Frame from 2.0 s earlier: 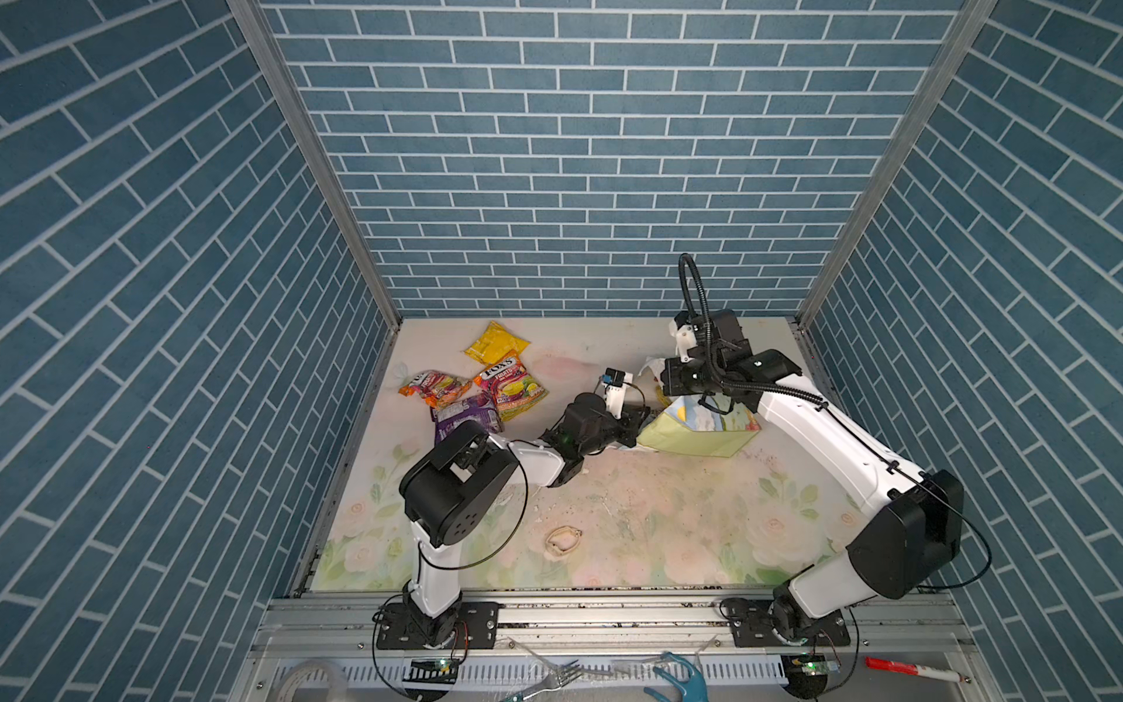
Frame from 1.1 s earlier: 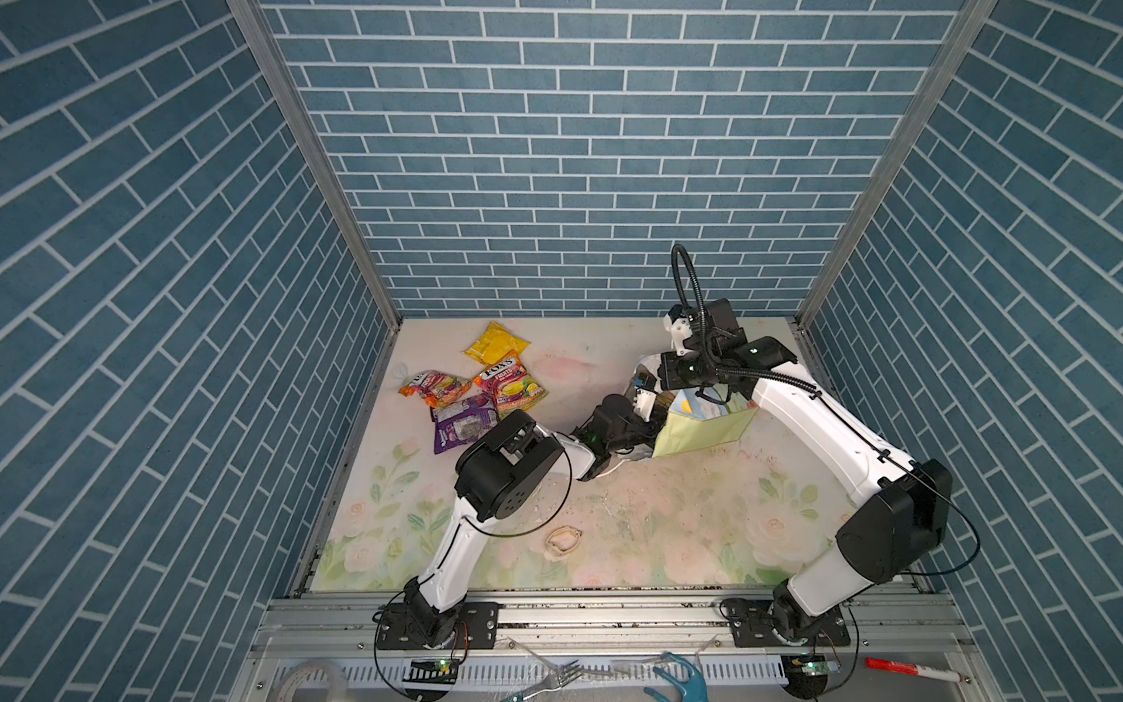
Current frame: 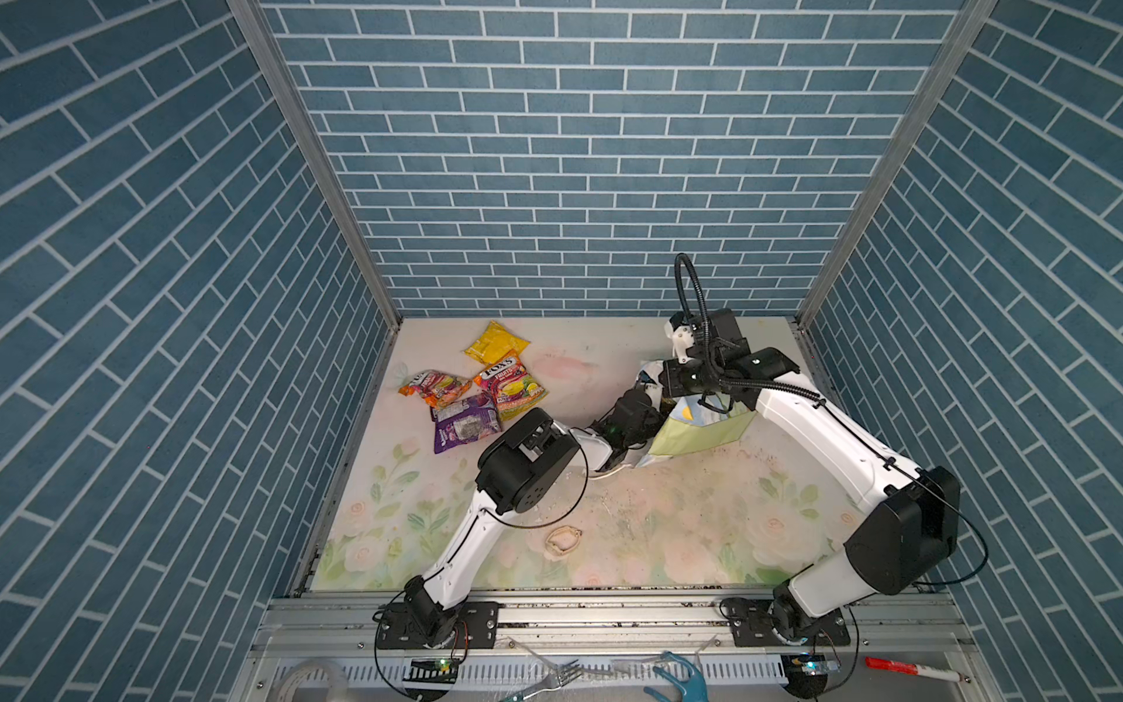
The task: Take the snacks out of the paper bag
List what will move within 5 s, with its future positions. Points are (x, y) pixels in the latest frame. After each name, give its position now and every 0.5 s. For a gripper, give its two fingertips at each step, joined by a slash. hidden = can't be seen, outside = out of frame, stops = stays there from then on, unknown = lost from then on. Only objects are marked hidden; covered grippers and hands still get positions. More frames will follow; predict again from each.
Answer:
paper bag: (690, 412) (684, 412) (684, 411) (690, 411) (688, 411) (685, 411) (681, 411) (679, 412) (677, 415) (669, 418) (665, 422)
orange snack packet: hidden (656, 390) (651, 388) (639, 386) (632, 383) (617, 381) (601, 381) (586, 378) (554, 370) (487, 359) (474, 357)
teal snack packet: hidden hidden (667, 421) (669, 418) (669, 418) (666, 418) (662, 419) (662, 421) (660, 423) (651, 425) (645, 429)
robot's left gripper: (685, 412)/(687, 412) (666, 407)/(668, 407) (662, 401)/(664, 402) (652, 393)/(654, 393) (644, 390)/(646, 390) (632, 384)/(634, 384) (617, 390)/(619, 390) (603, 388)/(606, 388) (579, 378)/(582, 378) (490, 366)/(493, 365) (486, 363)/(489, 363)

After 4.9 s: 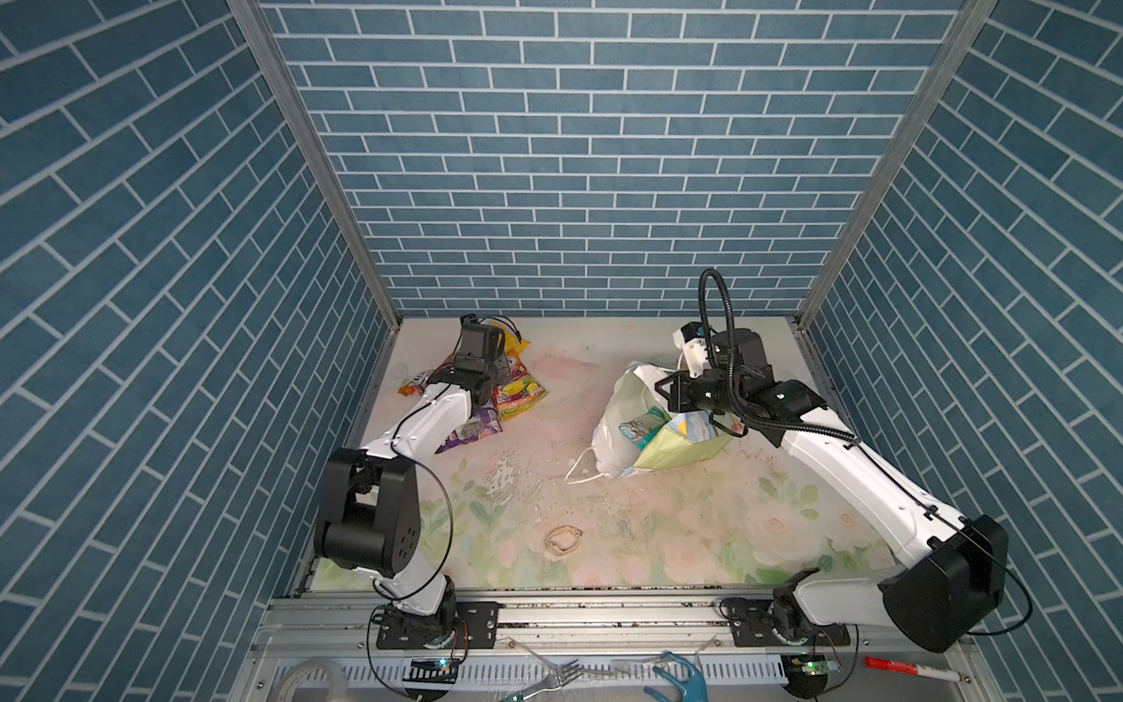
paper bag: (665, 421) (663, 425) (663, 425) (663, 425) (668, 425) (672, 425) (679, 428) (690, 428) (687, 436) stops
teal snack packet: (646, 428) (644, 432) (644, 432) (644, 432) (649, 433) (654, 433) (662, 437) (672, 435) (673, 441) stops
robot's left gripper: (488, 366)/(490, 365) (481, 363)/(503, 358) (474, 350)/(515, 338) (509, 361)/(551, 353) (544, 372)/(583, 373) (557, 384)/(592, 389) (578, 384)/(609, 395) (604, 414)/(634, 434) (620, 436)/(650, 460) (628, 444)/(658, 469) (637, 434)/(671, 462)
robot's right gripper: (656, 387)/(656, 387) (661, 389)/(661, 389) (661, 389)/(662, 389) (663, 389)/(663, 389) (666, 390)/(667, 389) (670, 389)/(671, 389) (675, 391)/(675, 391) (680, 395)/(681, 395) (675, 402)/(675, 401) stops

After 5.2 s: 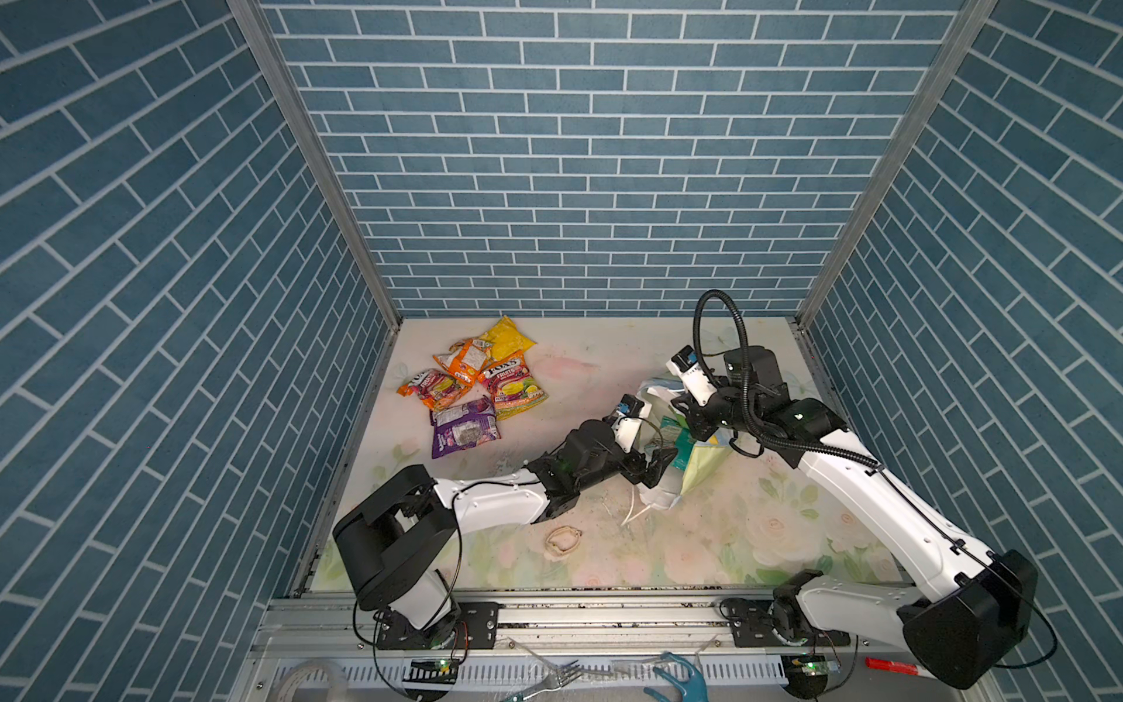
paper bag: (684, 441) (684, 439) (684, 438) (682, 437) (680, 435) (679, 433) (677, 429) (675, 425) (673, 418) (671, 411) (670, 403)
teal snack packet: (676, 446) (676, 444) (676, 445) (675, 443) (674, 441) (674, 440) (673, 435) (671, 431) (667, 427) (663, 423) hidden
robot's left gripper: (642, 426)/(677, 453) (654, 416)/(690, 440) (655, 411)/(692, 435) (653, 414)/(691, 434) (649, 413)/(689, 429) (641, 400)/(681, 414) (662, 410)/(689, 420) (656, 410)/(684, 415) (658, 401)/(688, 401) (660, 400)/(689, 398) (663, 390)/(691, 387)
robot's right gripper: (672, 403)/(673, 402) (673, 396)/(674, 395) (676, 392)/(677, 391) (677, 390)/(677, 389) (676, 388)/(676, 388) (676, 388)/(676, 388) (681, 382)/(682, 382) (675, 387)/(676, 386) (675, 386)/(675, 386) (666, 381)/(667, 381) (667, 372)/(667, 372)

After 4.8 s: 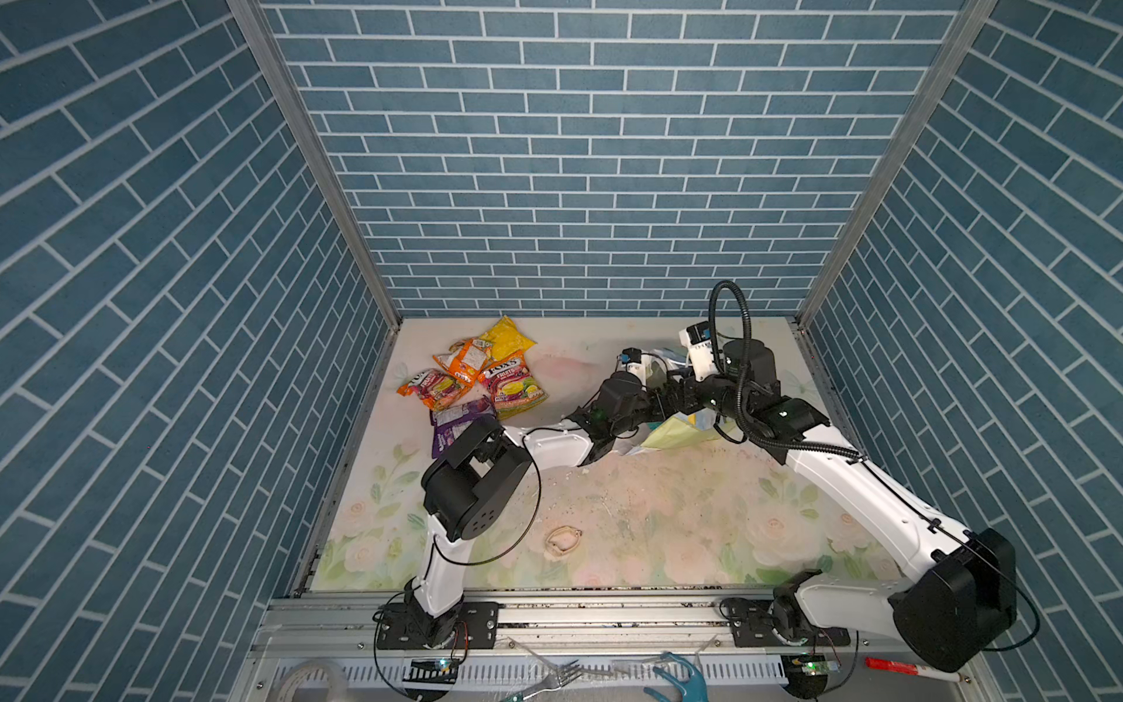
robot's left gripper: (662, 394)/(691, 390) (662, 390)/(691, 386) (672, 381)/(686, 379) (666, 383)/(667, 383) (650, 379)/(651, 379) (638, 382)/(638, 382) (628, 377)/(629, 377) (629, 374)/(630, 374) (628, 370)/(628, 370) (625, 370)/(626, 370) (610, 374)/(641, 374)

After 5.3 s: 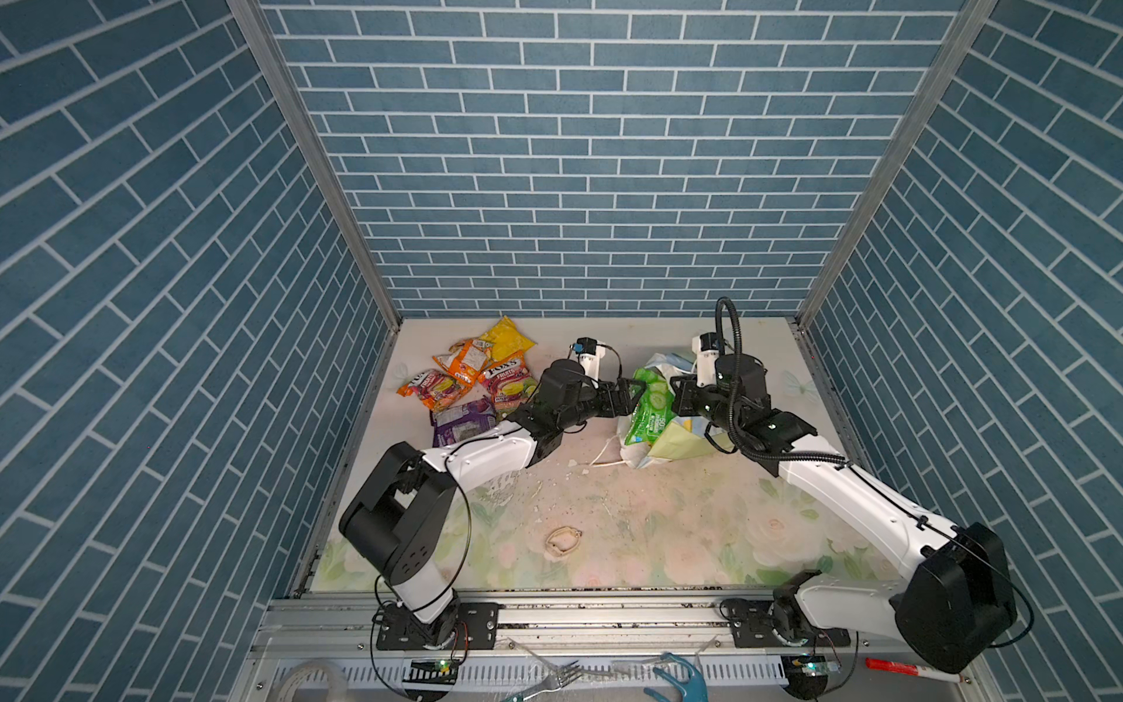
robot's left gripper: (616, 385)/(645, 385) (648, 390)/(660, 390) (638, 388)/(645, 388) (625, 377)/(640, 379) (639, 404)/(656, 406) (640, 413)/(665, 417) (626, 420)/(658, 429) (636, 420)/(658, 426) (653, 421)/(654, 421) (639, 407)/(641, 407) (620, 390)/(622, 390)

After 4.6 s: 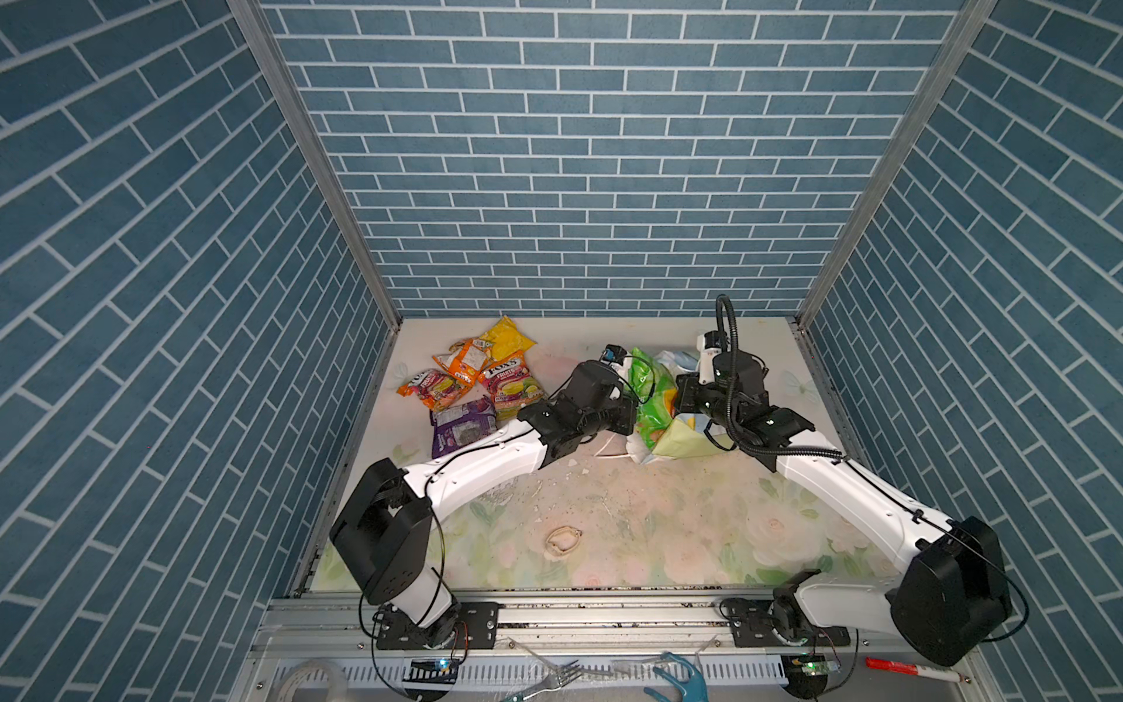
green chip bag: (651, 397) (636, 388) (619, 380) (601, 371) (568, 358) (518, 357) (481, 370) (477, 381) stops
robot's left gripper: (635, 401)/(636, 401) (618, 389)/(619, 389) (602, 380)/(603, 380) (587, 376)/(588, 376) (557, 364)/(558, 363) (510, 358)/(511, 358) (476, 375)/(485, 371) (459, 363)/(497, 348) (475, 347)/(515, 337) (508, 353)/(549, 349) (532, 359)/(574, 359)

